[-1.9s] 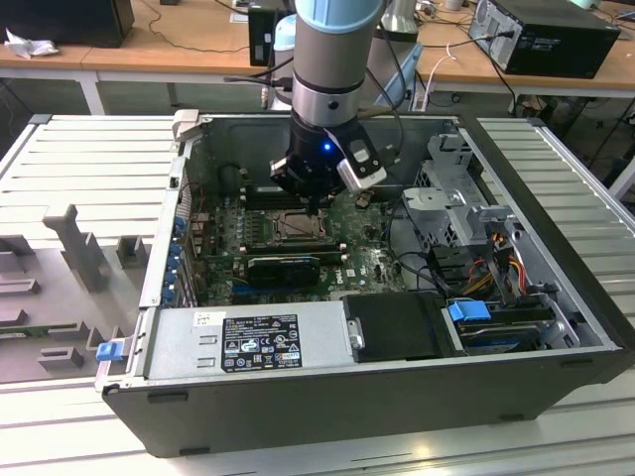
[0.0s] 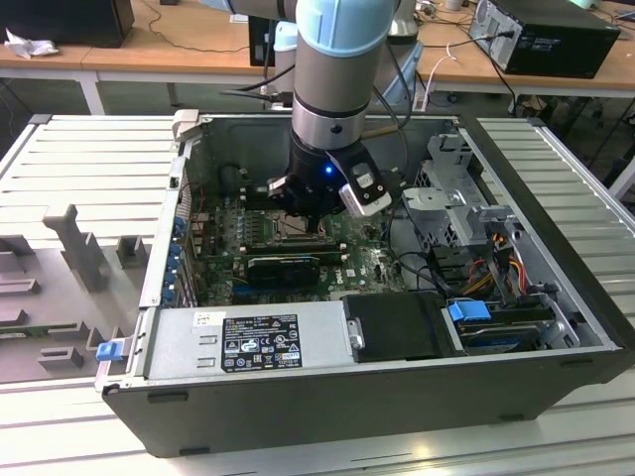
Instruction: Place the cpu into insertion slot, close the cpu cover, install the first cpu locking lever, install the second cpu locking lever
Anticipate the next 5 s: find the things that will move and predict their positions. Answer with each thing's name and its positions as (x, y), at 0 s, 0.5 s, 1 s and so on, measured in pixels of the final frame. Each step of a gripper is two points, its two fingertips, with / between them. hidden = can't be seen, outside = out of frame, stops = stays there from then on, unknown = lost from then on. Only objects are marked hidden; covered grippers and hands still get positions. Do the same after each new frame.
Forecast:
gripper: (311, 243)/(311, 243) (309, 243)/(308, 243) (308, 242)/(307, 242) (307, 243)/(307, 243) (306, 243)/(306, 243) (305, 243)/(305, 243) (303, 244)/(303, 244) (289, 246)/(288, 246) (289, 247)/(288, 247) (288, 248)/(288, 249) (284, 249)/(284, 249)

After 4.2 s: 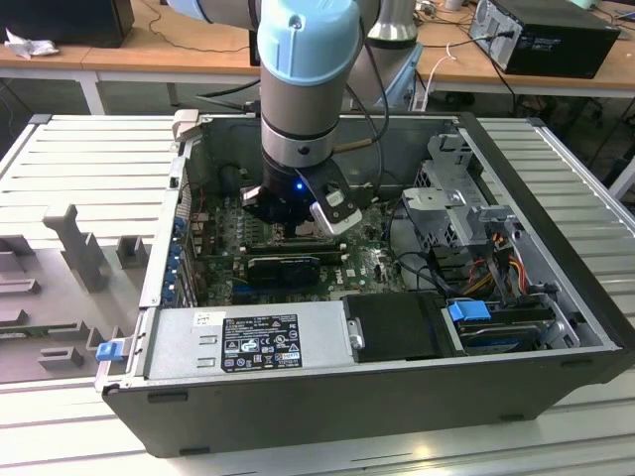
gripper: (289, 247)/(288, 247) (288, 249)/(287, 249) (281, 248)/(281, 248) (280, 250)/(280, 250) (276, 254)/(276, 254) (273, 257)/(272, 257) (272, 257)/(272, 257) (272, 256)/(272, 256) (271, 256)/(270, 256) (270, 251)/(270, 251) (270, 250)/(270, 250)

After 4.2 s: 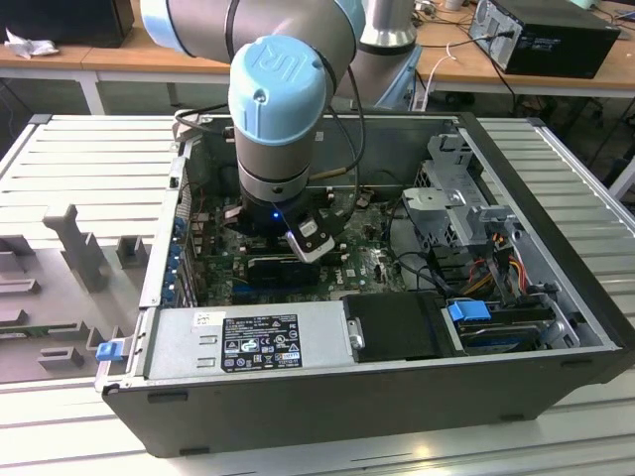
gripper: (271, 254)/(270, 254) (270, 250)/(270, 250) (270, 252)/(270, 252) (270, 251)/(270, 251) (270, 242)/(270, 242) (270, 230)/(269, 230) (280, 228)/(279, 228) (294, 237)/(294, 237) (287, 244)/(286, 244) (280, 252)/(280, 252) (279, 253)/(279, 253)

